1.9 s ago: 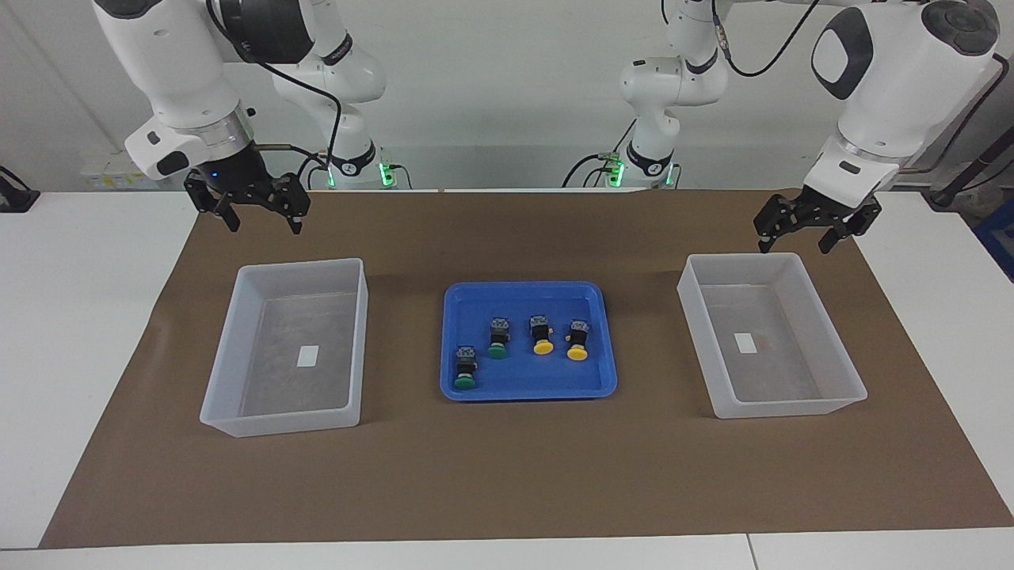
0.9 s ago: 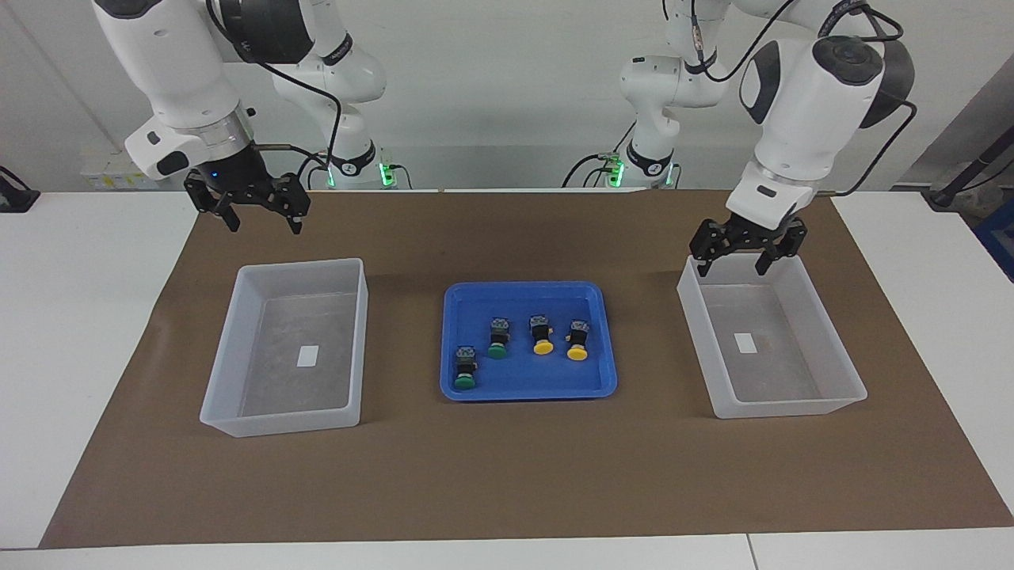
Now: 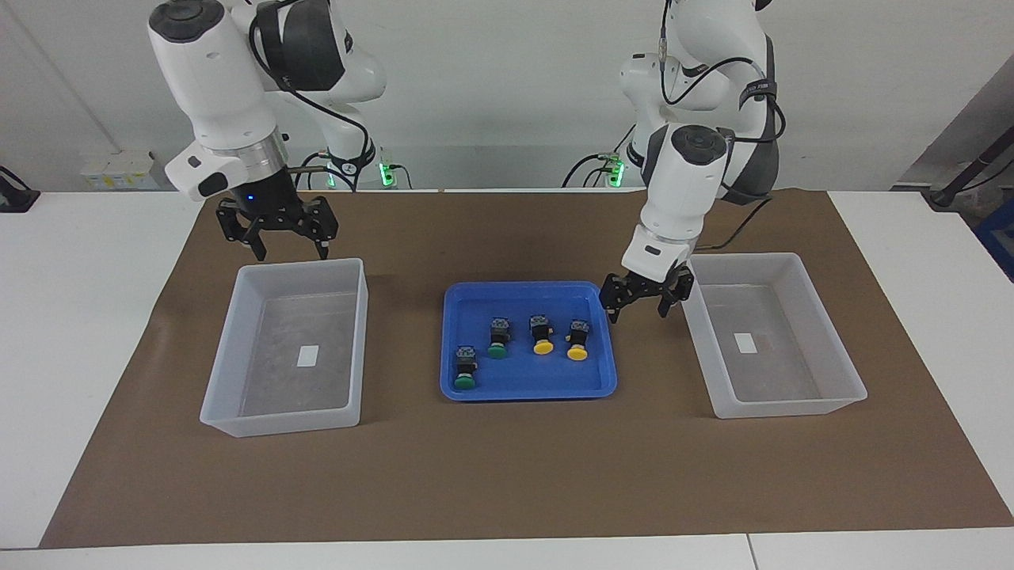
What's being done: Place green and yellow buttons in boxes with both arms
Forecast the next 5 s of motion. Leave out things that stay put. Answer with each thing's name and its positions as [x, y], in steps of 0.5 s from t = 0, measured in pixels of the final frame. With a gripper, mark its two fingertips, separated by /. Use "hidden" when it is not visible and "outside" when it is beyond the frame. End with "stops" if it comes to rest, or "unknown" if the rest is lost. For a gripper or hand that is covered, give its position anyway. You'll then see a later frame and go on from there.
green button: [466, 367] [466, 367] [466, 367] [466, 367] [466, 367] [466, 367] [466, 367] [466, 367] [467, 366] [456, 364] [384, 346]
yellow button: [577, 340] [577, 340] [577, 340] [577, 340] [577, 340] [578, 341] [596, 349] [634, 350] [742, 347] [802, 344] [790, 346]
robot's left gripper: [614, 321]/[659, 315] [571, 348]/[613, 342] [568, 357]/[606, 351] [564, 354]/[594, 350] [560, 350]/[584, 347] [566, 351]/[581, 349] [588, 360]/[603, 357] [668, 354]/[684, 350] [777, 352]/[794, 349] [798, 352]/[813, 350] [780, 356]/[795, 354]
robot's right gripper: [264, 256]/[321, 256] [347, 298]/[401, 296] [405, 320]/[455, 318] [427, 340]/[477, 336] [440, 347]/[488, 342] [457, 363]/[490, 359] [449, 366]/[481, 363] [452, 366]/[483, 362] [463, 365]/[481, 363] [452, 363]/[471, 362] [377, 339]/[398, 340]

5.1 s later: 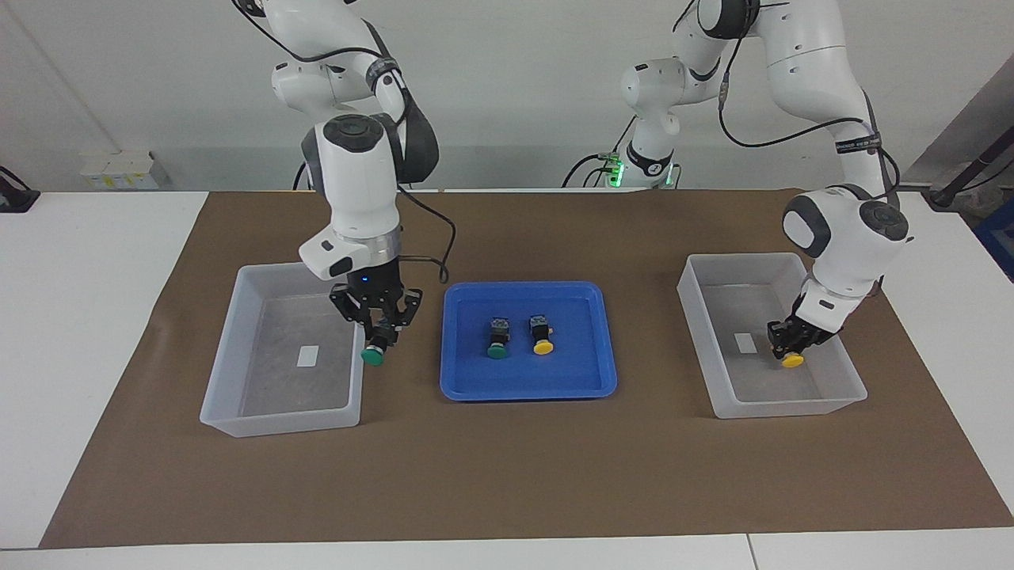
green button: [375, 344] [299, 336] [286, 364] [276, 387] stops
robot's left gripper: [779, 356]/[794, 354] [774, 356]/[802, 353] [773, 347]/[810, 345] [693, 341]/[728, 337] [603, 340]/[635, 336] [552, 345]/[582, 342] [534, 343]/[565, 341] [527, 340]/[557, 338] [522, 336]/[546, 334] [525, 336]/[544, 335] [542, 347]/[561, 345]
robot's right gripper: [369, 336]/[390, 338] [291, 329]/[313, 329] [276, 363]/[297, 359] [266, 384]/[286, 381] [265, 393]/[286, 389] [240, 388]/[292, 380] [255, 331]/[309, 326] [301, 311]/[354, 307] [355, 316]/[406, 313] [395, 329]/[444, 323] [434, 334]/[481, 330]

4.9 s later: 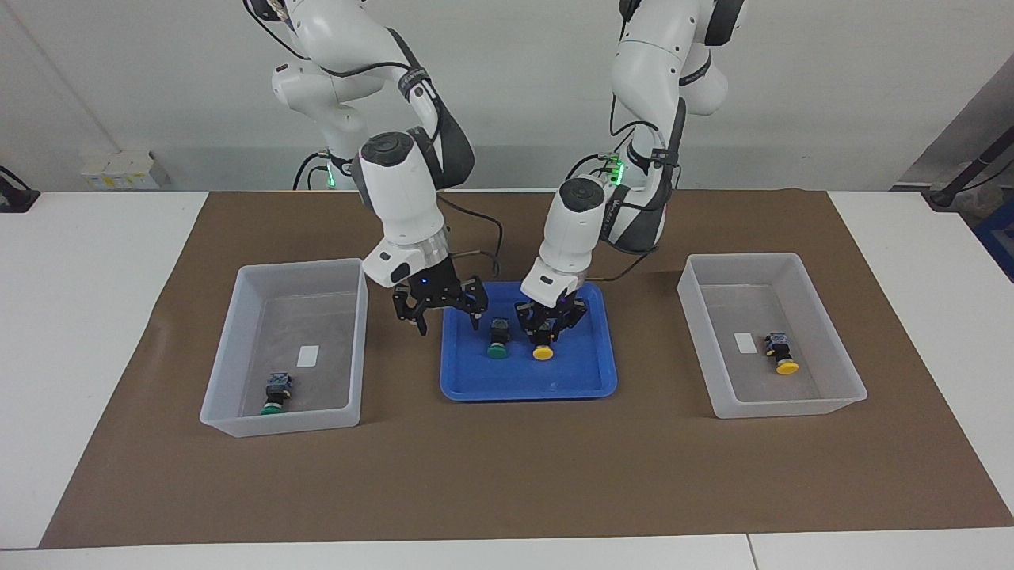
green button: [497, 337] [497, 337] [497, 337] [497, 337] [497, 337] [480, 333] [440, 322] [370, 333] [298, 349] [297, 366] [297, 383]
yellow button: [542, 339] [611, 361] [746, 369] [768, 357] [755, 350] [738, 345] stops
robot's left gripper: [536, 344]/[555, 342] [601, 362]/[620, 357] [737, 368]/[757, 362] [758, 357]/[778, 352] [733, 348]/[751, 344] [728, 347]/[748, 343] [746, 342]/[776, 337] [761, 303]/[795, 299] [759, 267]/[797, 265] [770, 241]/[816, 243] [760, 241]/[817, 244]
robot's right gripper: [431, 333]/[478, 328] [460, 338]/[506, 333] [473, 345]/[517, 341] [476, 331]/[517, 330] [481, 332]/[511, 333] [474, 328]/[493, 330] [393, 307]/[415, 311] [303, 320]/[327, 321] [296, 349]/[318, 348] [287, 371]/[308, 369] [291, 383]/[312, 381]

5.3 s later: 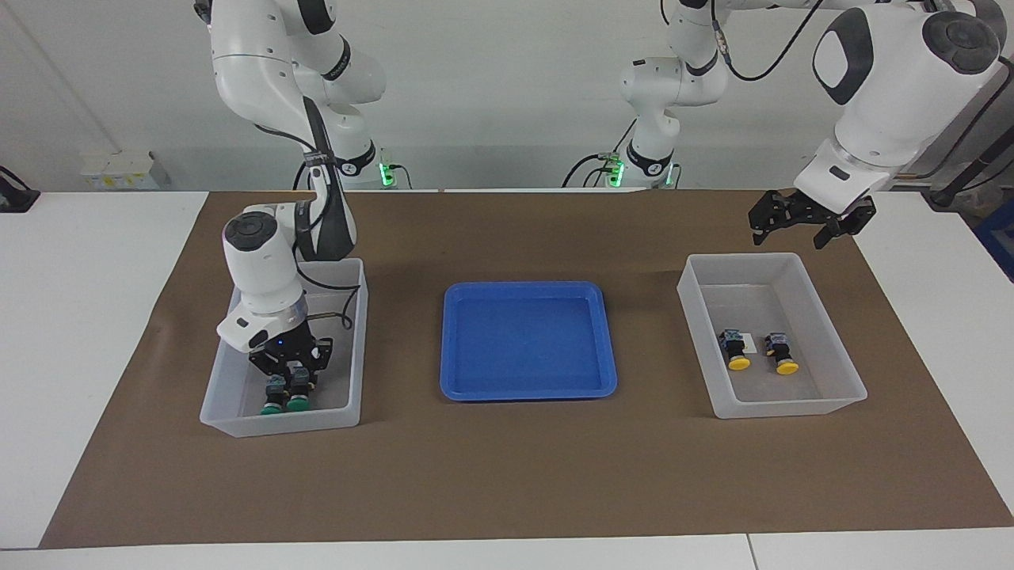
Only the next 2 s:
robot's right gripper: [282, 384]/[318, 380] [260, 364]/[313, 362] [253, 286]/[306, 288] [236, 244]/[293, 247] [241, 240]/[298, 243]

